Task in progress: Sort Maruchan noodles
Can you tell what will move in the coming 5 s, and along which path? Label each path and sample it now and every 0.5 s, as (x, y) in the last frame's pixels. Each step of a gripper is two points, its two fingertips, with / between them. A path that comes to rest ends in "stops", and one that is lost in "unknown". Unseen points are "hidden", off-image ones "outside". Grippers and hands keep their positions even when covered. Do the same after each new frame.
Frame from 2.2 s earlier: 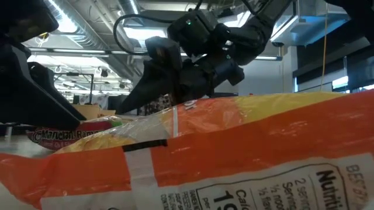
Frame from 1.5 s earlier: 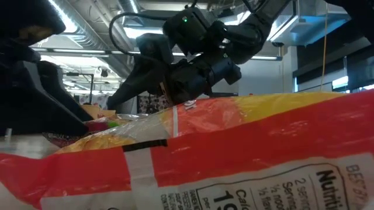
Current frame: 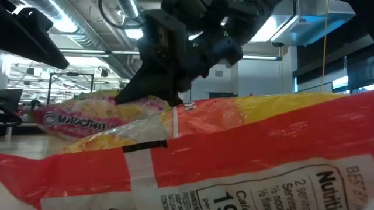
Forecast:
pink lime chili shrimp ramen packet: (103, 116) (122, 93) (151, 89) (189, 69) (194, 88) hidden hidden hidden hidden hidden hidden
robot's left gripper: (67, 65)/(46, 57) (70, 76)/(57, 78) (98, 91)/(95, 99) (114, 81)/(106, 73) (117, 82)/(111, 75) (119, 79)/(115, 73) (120, 77)/(114, 72) (118, 77)/(110, 70) (125, 74)/(118, 66) (128, 84)/(120, 75) (135, 85)/(128, 73)
robot's right gripper: (117, 100)/(121, 109) (134, 78)/(135, 85) (154, 77)/(154, 82) (188, 61)/(189, 63) (201, 78)/(201, 77) (196, 105)/(196, 103) (195, 113)/(195, 109) (200, 83)/(201, 77) (262, 49)/(256, 56) outside outside

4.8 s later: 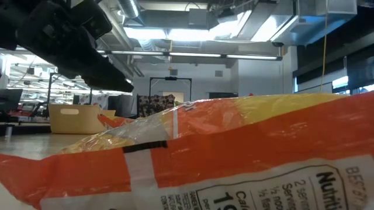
robot's left gripper: (132, 88)/(124, 79) (136, 86)/(131, 74) (138, 83)/(133, 71) (138, 82)/(134, 69) (169, 79)/(171, 66) (170, 131)/(173, 129) (147, 92)/(143, 87) (154, 134)/(153, 137) (154, 142)/(153, 146) (155, 141)/(155, 145) (168, 128)/(169, 130)
robot's right gripper: outside outside outside (216, 125)/(217, 126) (216, 86)/(216, 86) (244, 114)/(246, 119) (212, 76)/(219, 102) (210, 111)/(225, 137) (201, 109)/(219, 137) (182, 110)/(201, 143) (181, 111)/(193, 132)

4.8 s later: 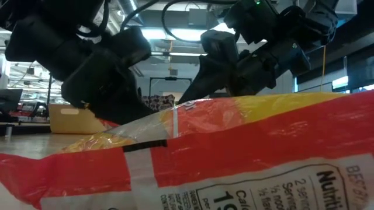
pink lime chili shrimp ramen packet: hidden (203, 101) (208, 69) (206, 80) (204, 91) (200, 100) (196, 107) hidden hidden hidden hidden
robot's left gripper: (165, 132)/(166, 134) (160, 120)/(158, 121) (113, 101)/(99, 101) (131, 89)/(123, 85) (138, 95)/(134, 94) (139, 97)/(135, 95) (139, 97)/(135, 95) (127, 109)/(124, 106) (121, 113)/(119, 112) (121, 107)/(123, 105) (123, 128)/(128, 121)
robot's right gripper: (179, 107)/(194, 135) (184, 110)/(189, 120) (194, 65)/(196, 73) (197, 66)/(198, 67) (198, 99)/(198, 99) (199, 110)/(198, 110) (203, 90)/(203, 91) (164, 96)/(168, 96) (158, 122)/(159, 122) (151, 121)/(155, 122) (164, 122)/(165, 121)

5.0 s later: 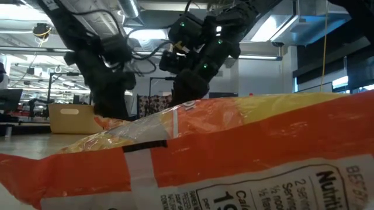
orange chicken ramen packet: (120, 127) (118, 127) (116, 127) (118, 126) (115, 118) (112, 94) (98, 86) (91, 98) (95, 108) (102, 112) (103, 114)
yellow plastic basket: (81, 119) (81, 119) (81, 119) (81, 119) (81, 119) (81, 119) (81, 119) (82, 119) (84, 119) (90, 119) (91, 119)
robot's left gripper: (123, 128)/(128, 121) (126, 138)/(130, 129) (118, 139)/(123, 129) (126, 134)/(128, 130) (125, 124)/(125, 124) (111, 83)/(111, 83) (107, 73)/(107, 73) (97, 97)/(97, 97) (101, 106)/(101, 106) (111, 108)/(110, 109) (112, 100)/(109, 104)
robot's right gripper: (164, 122)/(165, 121) (160, 131)/(162, 128) (156, 137)/(159, 132) (154, 136)/(157, 132) (154, 131)/(158, 128) (152, 119)/(156, 116) stops

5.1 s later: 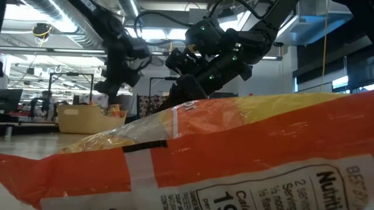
robot's left gripper: (115, 96)/(112, 99) (140, 64)/(142, 64) (164, 66)/(165, 62) (204, 100)/(206, 97) (212, 129)/(214, 128) (180, 119)/(181, 118) (189, 125)/(189, 124) (185, 125)/(185, 124) (161, 111)/(159, 108) (168, 136)/(167, 135) (169, 138)/(168, 138)
robot's right gripper: (151, 118)/(153, 117) (156, 115)/(158, 113) (229, 100)/(226, 102) (296, 95)/(294, 101) (305, 131)/(306, 131) (240, 128)/(241, 128) (216, 95)/(220, 100) (220, 99)/(230, 116) (210, 100)/(222, 124) (204, 107)/(218, 132) (185, 114)/(200, 143)

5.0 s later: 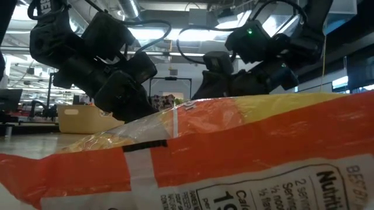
robot's left gripper: (169, 138)/(168, 138) (169, 138)/(168, 137) (169, 138)/(168, 137) (169, 138)/(168, 138) (168, 132)/(166, 131) (157, 115)/(154, 114) (162, 108)/(161, 107) (174, 92)/(173, 83) (174, 102)/(171, 92) (169, 91)/(166, 81) (170, 87)/(173, 81)
robot's right gripper: (185, 114)/(200, 143) (180, 115)/(195, 143) (184, 121)/(194, 141) (188, 128)/(191, 136) (189, 130)/(190, 133) (187, 119)/(188, 122) (189, 109)/(190, 110) (191, 97)/(191, 97) (184, 91)/(184, 91) stops

